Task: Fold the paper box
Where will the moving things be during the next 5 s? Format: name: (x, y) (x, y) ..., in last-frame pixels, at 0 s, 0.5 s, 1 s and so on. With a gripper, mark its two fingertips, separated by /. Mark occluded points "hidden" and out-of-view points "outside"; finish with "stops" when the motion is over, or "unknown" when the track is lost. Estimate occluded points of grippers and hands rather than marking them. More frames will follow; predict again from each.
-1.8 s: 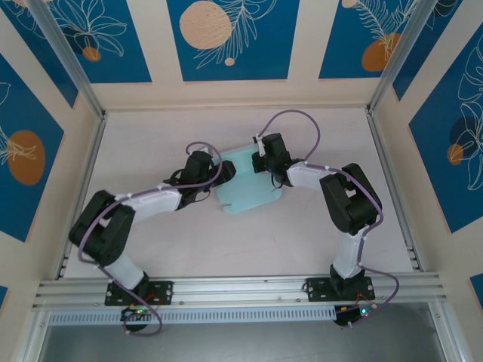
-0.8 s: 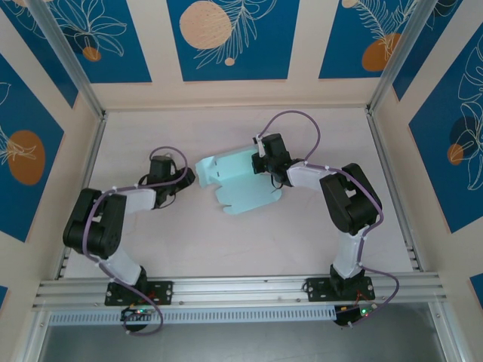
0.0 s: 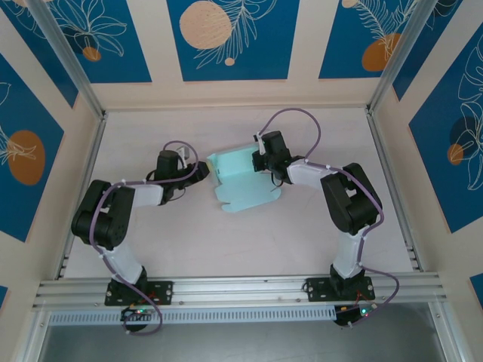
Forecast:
light blue paper box: (242, 177) (245, 177) (244, 177) (242, 178) (240, 180) (232, 183) (222, 187) (216, 188) (214, 188) stops
robot's left gripper: (201, 172)/(209, 168) (208, 170)/(217, 168) (211, 174)/(217, 173) (209, 174)/(216, 173) (211, 174)/(220, 172) (210, 175)/(216, 174) (202, 173)/(205, 173) (199, 174)/(200, 173) (197, 172)/(198, 172) (190, 178)/(192, 178) (187, 179)/(188, 179)
robot's right gripper: (256, 155)/(258, 155) (255, 155)/(256, 154) (255, 157)/(256, 157) (255, 157)/(256, 156) (252, 158)/(254, 157) (250, 163)/(252, 162) (244, 168)/(245, 168) (241, 173)/(243, 173) (239, 174)/(241, 174) (235, 177)/(237, 177) (230, 176)/(233, 176)

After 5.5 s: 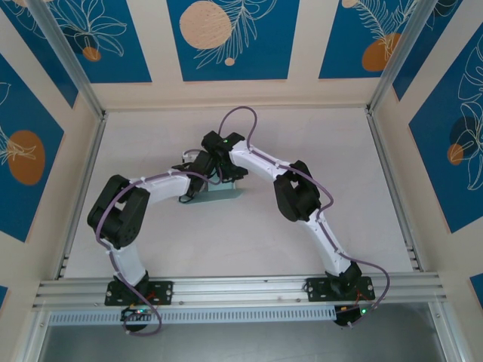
light blue paper box: (214, 186) (221, 187) (223, 190) (224, 192) (224, 193) (224, 193) (240, 200) (257, 200) (261, 197) stops
robot's left gripper: (188, 181)/(190, 181) (185, 180)/(198, 178) (170, 173)/(188, 165) (171, 170)/(186, 163) (183, 174)/(192, 171) (190, 183)/(196, 181) (207, 196)/(213, 195) (233, 210)/(239, 209) (219, 210)/(226, 208) (188, 188)/(210, 182) (201, 171)/(224, 169)
robot's right gripper: (233, 180)/(237, 178) (240, 182)/(244, 181) (240, 187)/(247, 182) (224, 176)/(237, 168) (225, 156)/(241, 148) (274, 193)/(283, 192) (290, 202)/(299, 205) (281, 183)/(288, 186) (256, 162)/(262, 163) (272, 152)/(280, 154) (297, 197)/(312, 202)

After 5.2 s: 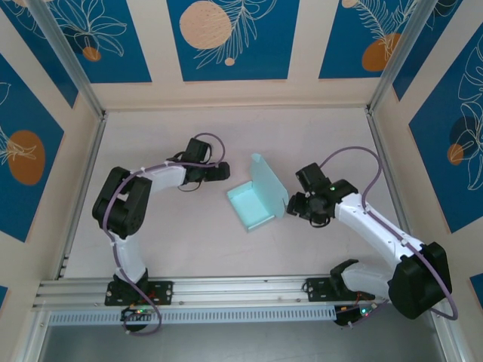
light blue paper box: (259, 196) (258, 196) (255, 196) (251, 191) (254, 185) (256, 185) (256, 186) (255, 184) (255, 181) (254, 177) (254, 174)
robot's left gripper: (205, 174)/(226, 172) (208, 176)/(226, 175) (212, 178)/(226, 176) (218, 183)/(229, 182) (223, 199)/(232, 197) (206, 193)/(219, 190) (205, 173)/(221, 182) (216, 167)/(230, 177) (227, 166)/(236, 173) (232, 168)/(232, 169) (233, 165)/(233, 165)
robot's right gripper: (294, 210)/(309, 215) (282, 230)/(299, 235) (261, 228)/(280, 233) (259, 212)/(276, 217) (266, 182)/(280, 185) (270, 182)/(287, 183) (281, 173)/(298, 172) (276, 171)/(291, 169) (273, 170)/(285, 169) stops

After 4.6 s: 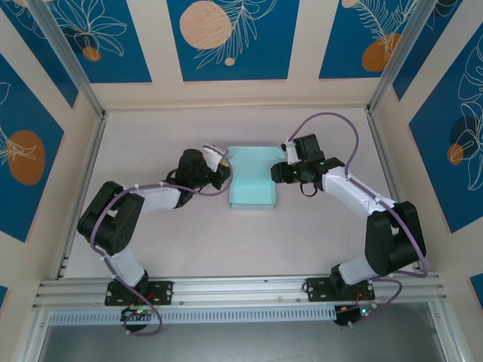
light blue paper box: (254, 176) (255, 173) (255, 171) (255, 170) (251, 171) (247, 170) (246, 172) (245, 172) (243, 172) (236, 174) (242, 173)
robot's left gripper: (232, 167)/(232, 167) (233, 165)/(233, 165) (233, 165)/(233, 165) (233, 164)/(233, 164) (230, 163)/(230, 163) (226, 164)/(226, 164) (226, 164)/(226, 164) (225, 163)/(225, 163) (224, 163)/(224, 163) (218, 165)/(218, 165) (220, 165)/(220, 165)
robot's right gripper: (274, 173)/(286, 172) (278, 168)/(291, 166) (275, 160)/(290, 155) (271, 153)/(280, 149) (267, 160)/(275, 157) (261, 166)/(270, 163) (261, 166)/(270, 164) (263, 164)/(272, 162) (265, 164)/(266, 164) (258, 168)/(259, 168) (262, 166)/(263, 166)

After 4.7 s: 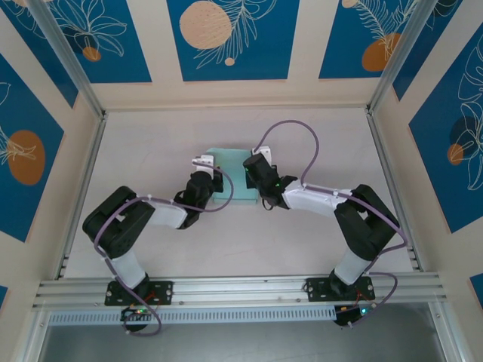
light blue paper box: (235, 176) (247, 172) (248, 177) (249, 182) (250, 186) (252, 189) (251, 186) (249, 184) stops
robot's left gripper: (216, 166)/(216, 166) (227, 165)/(227, 165) (229, 170)/(229, 170) (230, 175)/(230, 175) (232, 181)/(236, 183) (233, 183)/(238, 186) (231, 202)/(238, 209) (213, 189)/(222, 195) (190, 143)/(210, 140) (215, 167)/(234, 158) (225, 173)/(241, 165)
robot's right gripper: (257, 169)/(258, 169) (267, 164)/(268, 164) (269, 173)/(270, 173) (271, 176)/(271, 176) (272, 178)/(273, 178) (273, 178)/(274, 178) (273, 179)/(274, 179) (272, 179)/(273, 179) stops

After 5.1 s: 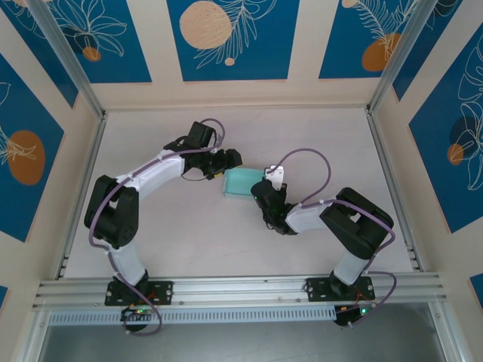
robot's left gripper: (225, 173)/(241, 165) (228, 174)/(243, 166) (229, 176)/(243, 167) (226, 180)/(239, 172) (220, 185)/(234, 178) (220, 184)/(234, 178) (216, 180)/(234, 173) (211, 181)/(229, 176) (208, 193)/(224, 189) (212, 194)/(224, 190) (215, 192)/(225, 189)
robot's right gripper: (269, 178)/(269, 178) (269, 178)/(269, 178) (269, 178)/(269, 178) (266, 181)/(268, 181) (257, 196)/(274, 192) (249, 201)/(273, 193) (267, 173)/(290, 174) (262, 183)/(280, 186) (262, 191)/(277, 194) (261, 195)/(275, 198) (256, 185)/(269, 187)

